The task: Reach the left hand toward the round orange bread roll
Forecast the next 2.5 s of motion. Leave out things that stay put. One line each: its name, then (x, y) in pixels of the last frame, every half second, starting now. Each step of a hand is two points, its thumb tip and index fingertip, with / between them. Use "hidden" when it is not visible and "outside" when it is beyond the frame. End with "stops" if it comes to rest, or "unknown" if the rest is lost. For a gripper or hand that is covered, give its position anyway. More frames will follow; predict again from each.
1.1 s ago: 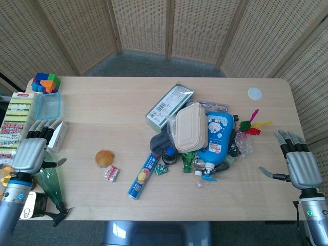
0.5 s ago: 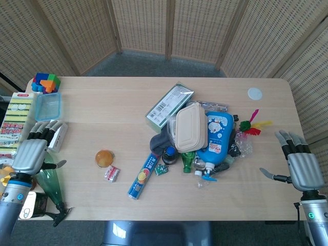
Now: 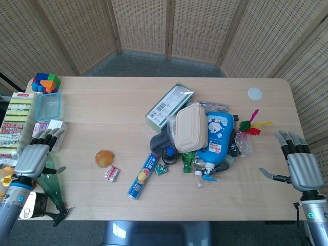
left robot hand: (66, 168)/(65, 129) (78, 173)/(81, 138) (95, 170)/(101, 140) (101, 169)/(109, 146) (102, 167)/(109, 149) (102, 163)/(108, 145)
right robot hand: (259, 169)/(275, 133) (261, 169)/(277, 133) (267, 170)/(284, 133) (272, 170)/(290, 134) stops

